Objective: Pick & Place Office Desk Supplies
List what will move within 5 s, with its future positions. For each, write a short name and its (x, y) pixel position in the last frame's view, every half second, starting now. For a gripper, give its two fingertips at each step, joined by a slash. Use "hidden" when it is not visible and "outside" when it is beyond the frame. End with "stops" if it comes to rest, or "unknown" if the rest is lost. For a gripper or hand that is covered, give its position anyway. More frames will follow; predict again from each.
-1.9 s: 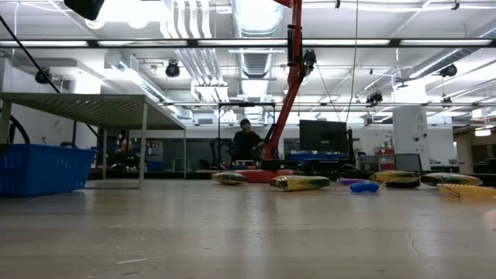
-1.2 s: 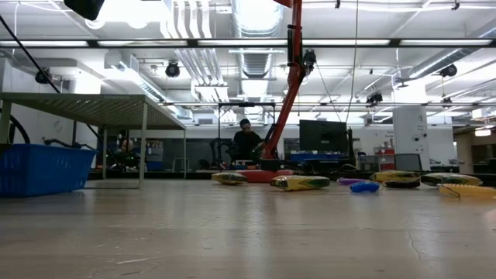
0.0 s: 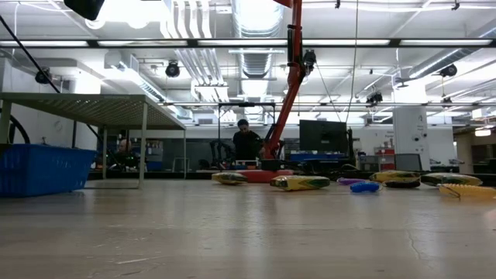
red cord: hidden hidden hidden hidden hidden (489, 47) hidden (198, 6) (68, 39) (36, 78) (27, 138)
robot's right gripper: outside outside outside outside outside outside outside outside outside (19, 11)/(19, 11) (3, 64)/(3, 64)

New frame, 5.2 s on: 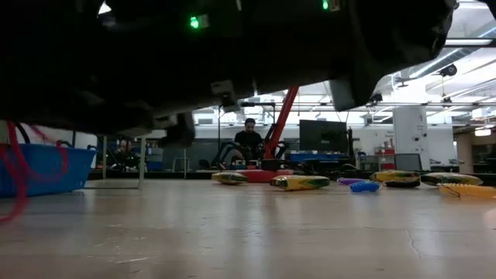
robot's left gripper: outside outside outside outside outside outside outside outside outside outside (93, 48)/(58, 13)
robot's right gripper: outside outside outside outside outside outside/(153, 9) (291, 6)/(287, 22) (356, 3)/(347, 16) (360, 3)/(353, 14) outside/(351, 8) outside/(352, 7)

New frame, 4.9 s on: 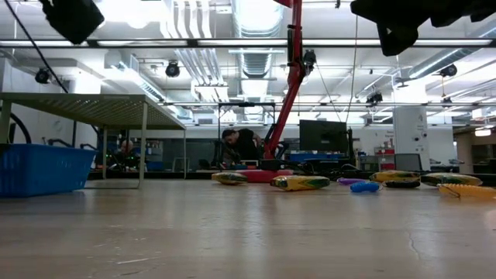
robot's left gripper: (98, 29)/outside (52, 81)/outside outside outside outside outside outside outside outside outside outside

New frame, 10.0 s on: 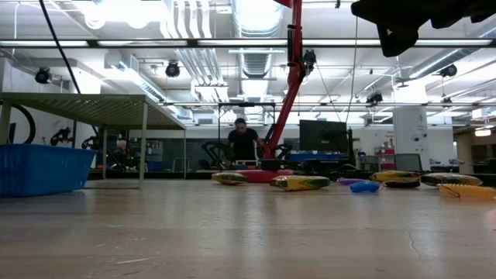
robot's left gripper: outside outside outside (233, 23)/(231, 18) (234, 49)/(233, 45) (217, 79)/(212, 79) (224, 123)/(217, 125) (237, 127)/(229, 131) (246, 124)/(233, 130) (247, 128)/(234, 135) (239, 149)/(224, 159)

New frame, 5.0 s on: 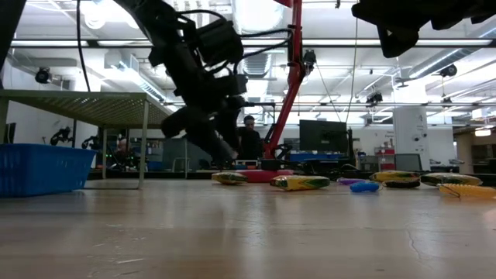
yellow crayon box: (229, 178) (229, 178) (229, 178) (228, 178) (226, 178) (226, 163) (215, 119) (177, 87) (126, 72) (76, 67) hidden
robot's left gripper: (239, 149)/(224, 159) (241, 150)/(228, 161) (238, 173)/(226, 183) (235, 176)/(225, 183) (232, 179)/(226, 183) (233, 162)/(225, 167) (222, 107)/(212, 110) (185, 82)/(171, 85) (151, 64)/(134, 59) (25, 67)/outside outside

